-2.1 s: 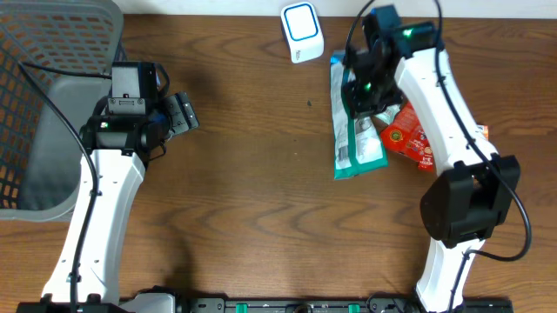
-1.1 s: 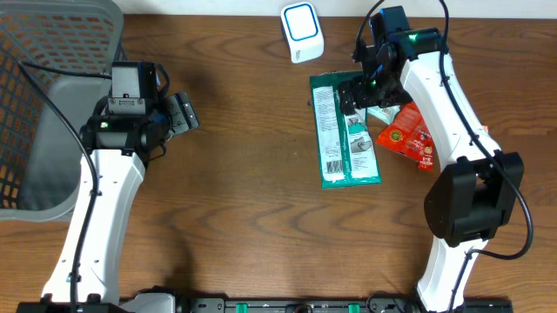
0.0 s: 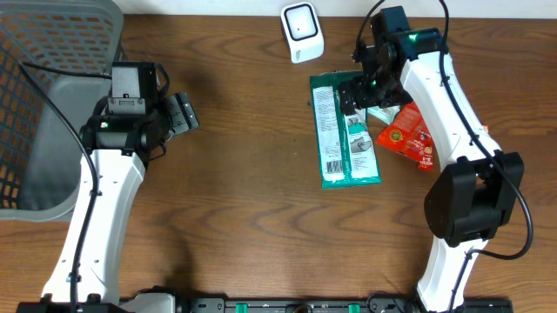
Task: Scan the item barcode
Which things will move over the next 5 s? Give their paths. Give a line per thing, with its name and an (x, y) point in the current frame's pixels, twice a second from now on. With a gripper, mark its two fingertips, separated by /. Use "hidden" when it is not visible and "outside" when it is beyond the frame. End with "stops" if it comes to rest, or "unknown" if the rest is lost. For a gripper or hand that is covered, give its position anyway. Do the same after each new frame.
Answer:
robot's left gripper: (149, 124)/(186, 110) (149, 124)/(186, 110) (149, 124)/(186, 110) (149, 124)/(186, 110) (149, 124)/(186, 110) (149, 124)/(186, 110) (149, 124)/(186, 110) (149, 124)/(186, 110) (149, 124)/(186, 110) (149, 124)/(186, 110) (123, 118)/(165, 102)
robot's right gripper: (343, 109)/(382, 102) (358, 85)/(404, 75) (435, 117)/(506, 99) (452, 201)/(521, 196) (457, 185)/(529, 182) (440, 170)/(502, 165) (416, 168)/(465, 165) (399, 178)/(442, 177) stops

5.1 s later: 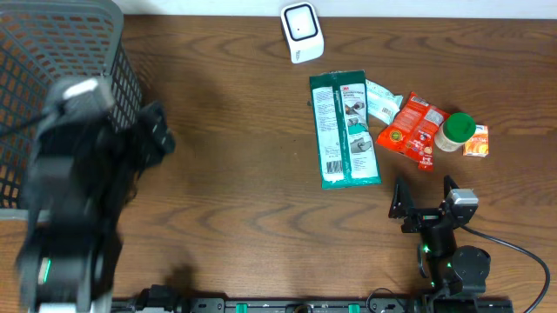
robot's left gripper: (110, 124)/(155, 109) (72, 228)/(123, 216) (91, 253)/(138, 244) (78, 184)/(120, 185) (116, 163)/(149, 163) (133, 165)/(164, 162) (148, 181)/(183, 174) stops

